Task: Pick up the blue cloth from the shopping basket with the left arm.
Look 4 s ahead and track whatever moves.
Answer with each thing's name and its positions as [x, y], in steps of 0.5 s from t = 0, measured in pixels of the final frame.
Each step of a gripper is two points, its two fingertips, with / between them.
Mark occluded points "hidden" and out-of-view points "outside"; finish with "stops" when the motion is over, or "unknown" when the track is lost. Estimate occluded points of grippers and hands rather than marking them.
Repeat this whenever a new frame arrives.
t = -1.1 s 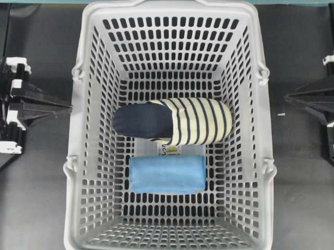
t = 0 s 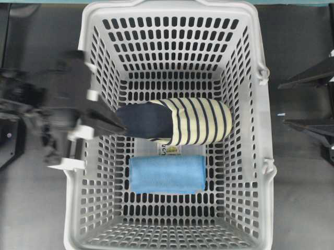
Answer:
blue cloth: [167, 174] [167, 174] [167, 174] [174, 169] [180, 164] [177, 147] [174, 133] [167, 133] [154, 132]
robot's left gripper: [140, 124]/[139, 135] [185, 143]/[181, 186] [180, 152]/[179, 190] [172, 155]/[172, 187] [180, 166]/[180, 175] [180, 140]/[180, 151] [180, 132]/[180, 143] [164, 130]/[163, 140] [157, 128]/[156, 138]

